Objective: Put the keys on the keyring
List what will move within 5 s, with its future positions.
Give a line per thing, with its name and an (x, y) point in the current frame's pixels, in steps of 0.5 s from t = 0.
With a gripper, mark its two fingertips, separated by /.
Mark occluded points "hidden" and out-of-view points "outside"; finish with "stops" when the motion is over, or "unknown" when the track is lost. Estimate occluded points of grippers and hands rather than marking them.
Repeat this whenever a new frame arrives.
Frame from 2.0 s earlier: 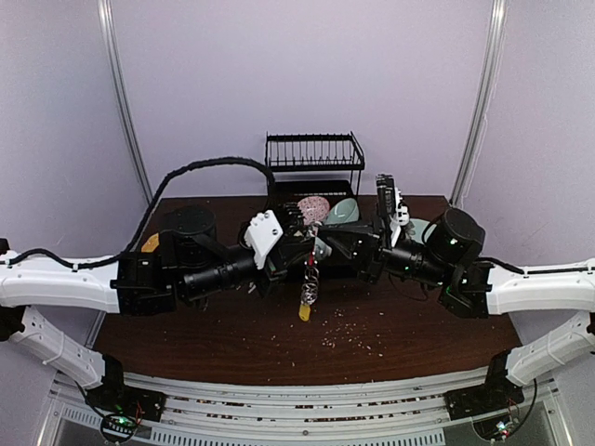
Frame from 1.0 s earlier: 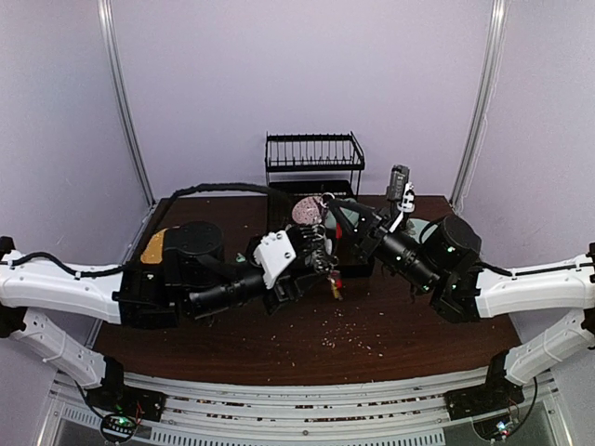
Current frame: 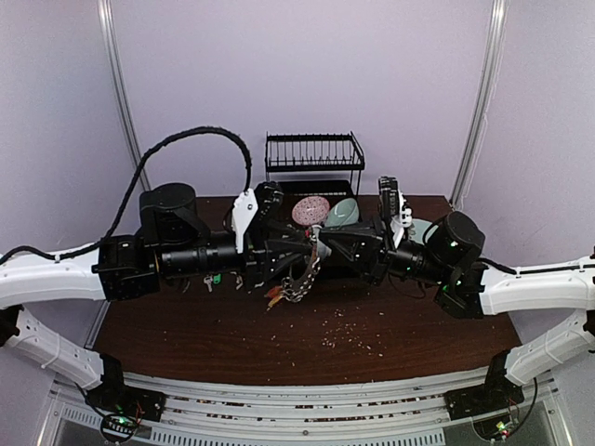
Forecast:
large keyring with red handle and tagged keys: (306, 266) (314, 275) (304, 271) (294, 268) (296, 283) (297, 274) (299, 271) (300, 269) (298, 266) (304, 271) (313, 262)
left gripper: (310, 238)/(310, 248) (311, 231)/(311, 236) (305, 235)/(305, 241) (299, 240)/(299, 245) (296, 244)/(296, 250) (297, 246)/(297, 252) (291, 244)/(293, 258) (288, 244)/(291, 262) (293, 247)/(294, 263) (299, 246)/(299, 253) (296, 246)/(301, 268)
right gripper: (319, 230)/(319, 236) (317, 235)/(317, 241) (322, 230)/(321, 240) (327, 225)/(324, 239) (304, 232)/(305, 250) (300, 241)/(300, 252) (301, 240)/(302, 248) (302, 237)/(302, 242) (299, 229)/(300, 235) (300, 227)/(301, 232) (307, 216)/(307, 221)

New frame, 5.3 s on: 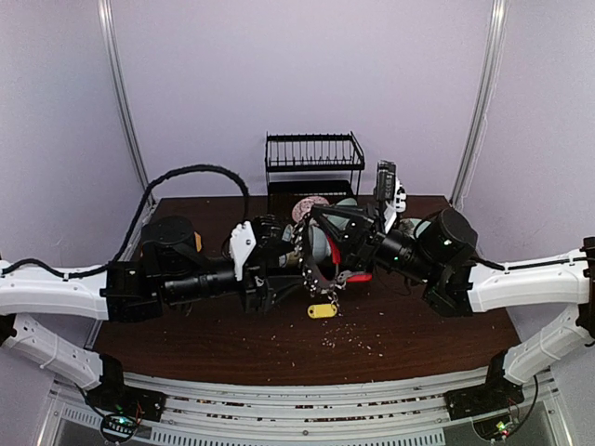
large keyring with red handle and tagged keys: (319, 255) (321, 248) (317, 243) (329, 243) (323, 246) (313, 252) (303, 260) (304, 256) (313, 296) (323, 340) (334, 341)
left gripper: (294, 246)/(303, 280) (286, 246)/(299, 272) (299, 242)/(314, 267) (301, 235)/(319, 257) (305, 242)/(316, 255) (305, 250)/(308, 255) (291, 254)/(292, 258) (289, 251)/(289, 256) (267, 250)/(266, 257) (243, 250)/(240, 260) (236, 260)/(235, 270)
right gripper: (312, 207)/(311, 213) (323, 208)/(322, 214) (328, 212)/(327, 217) (329, 210)/(328, 215) (326, 211)/(325, 216) (326, 214)/(323, 225) (332, 228)/(322, 249) (315, 255)/(312, 262) (324, 293)/(326, 299) (333, 336)/(339, 340) (341, 332)/(349, 336)

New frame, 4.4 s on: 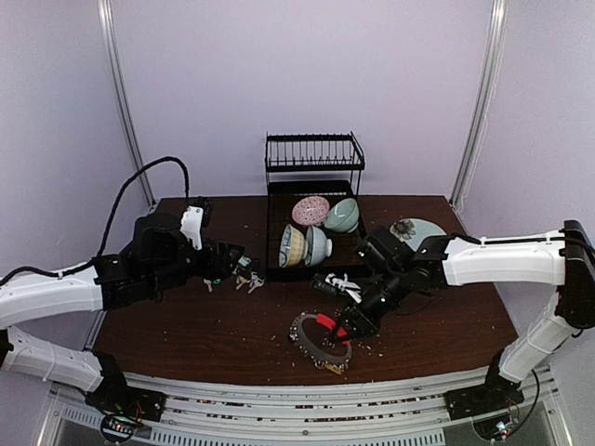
large keyring with red handle and tagged keys: (322, 340) (334, 342) (335, 335) stops
key with green tag: hidden hidden hidden (207, 272) (207, 272) (207, 272) (207, 272) (192, 276) (180, 279) hidden hidden
left gripper: (244, 249)/(241, 259) (237, 260)/(235, 269) (232, 263)/(230, 272) (223, 249)/(218, 264) (230, 256)/(224, 270) (229, 251)/(221, 266) (226, 253)/(220, 266) (223, 255)/(215, 268) (217, 262)/(206, 272) (202, 274)/(190, 281) (190, 285)/(175, 288)
right gripper: (332, 336)/(338, 340) (340, 335)/(348, 338) (351, 314)/(360, 321) (359, 295)/(372, 300) (360, 300)/(373, 304) (359, 304)/(372, 307) (358, 307)/(371, 309) stops

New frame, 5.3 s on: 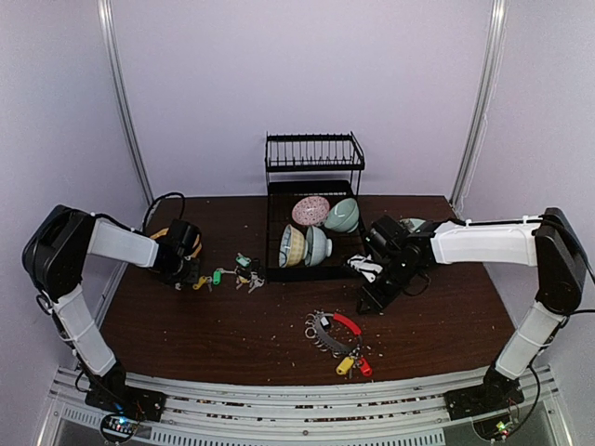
key with green tag: (180, 279) (181, 278) (203, 223) (244, 201) (272, 203) (275, 204) (279, 204) (281, 203) (280, 203) (281, 201) (285, 206)
left gripper: (192, 281)/(179, 282) (191, 280)/(184, 280) (204, 218)/(203, 222) (244, 193)/(243, 197) (275, 193)/(274, 198) (279, 191)/(278, 196) (282, 190)/(281, 195) (284, 190)/(283, 194) (284, 189)/(283, 193) (284, 189)/(283, 193) (278, 194)/(277, 201)
right gripper: (359, 310)/(372, 313) (360, 309)/(373, 310) (342, 286)/(356, 295) (278, 240)/(274, 257) (275, 215)/(273, 226) (277, 215)/(276, 226) (276, 216)/(276, 223) (282, 211)/(282, 218) (274, 216)/(273, 223) (278, 216)/(274, 229) (284, 216)/(281, 227)

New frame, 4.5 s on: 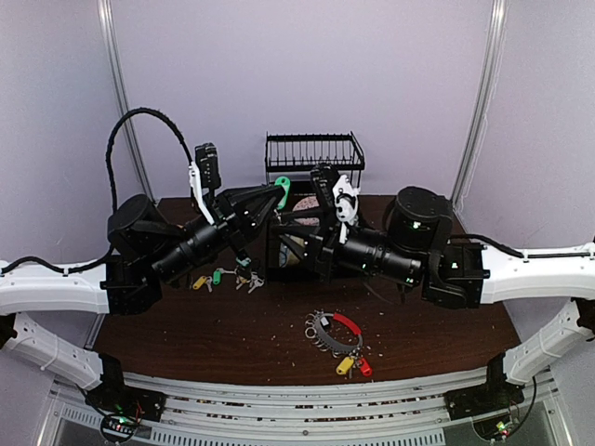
key with green tag: (281, 201) (285, 206) (289, 211) (295, 216) (297, 238) (299, 260) (300, 279) (300, 279) (300, 281) stops
left gripper: (284, 189)/(283, 193) (278, 195)/(276, 202) (272, 201)/(270, 210) (265, 207)/(261, 218) (275, 232)/(272, 243) (286, 257)/(286, 269) (296, 278)/(297, 289) (292, 270)/(292, 279) (299, 274)/(299, 280) stops
right gripper: (278, 216)/(274, 230) (284, 216)/(282, 226) (291, 216)/(289, 223) (298, 215)/(298, 220) (301, 235)/(301, 241) (303, 257)/(303, 262) (304, 275)/(304, 281) stops

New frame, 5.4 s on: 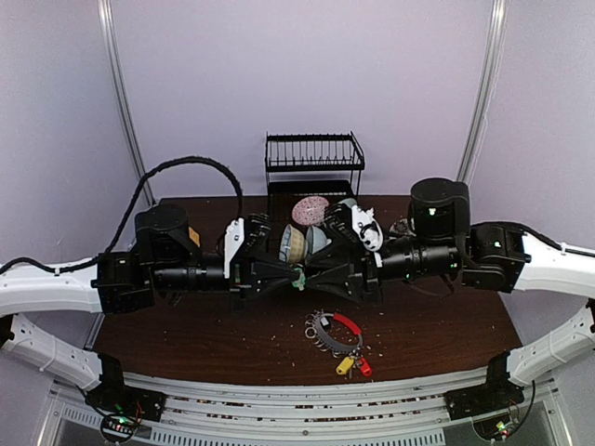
large keyring with red handle and tagged keys: (335, 334) (335, 334) (335, 334) (335, 334) (335, 334) (335, 334) (335, 335) (331, 341) (311, 331) (282, 320) (274, 321)
key with green tag: (299, 280) (298, 280) (303, 277) (330, 276) (363, 310) (375, 310) (373, 313) (373, 313) (370, 313) (357, 312) (352, 309)
left gripper: (299, 271)/(299, 277) (298, 270)/(298, 276) (297, 268)/(299, 277) (297, 264)/(305, 288) (314, 310)/(304, 320) (316, 309)/(306, 314) (320, 314)/(313, 317) (316, 322)/(311, 323) (290, 315)/(286, 318) (258, 315)/(256, 321) (253, 322)/(250, 329)
right gripper: (306, 264)/(306, 283) (300, 265)/(302, 274) (304, 264)/(305, 269) (332, 266)/(333, 272) (364, 301)/(365, 306) (375, 301)/(376, 306) (377, 302)/(378, 307) (377, 302)/(377, 307) (372, 301)/(373, 306) (360, 298)/(361, 303) (355, 296)/(356, 301)

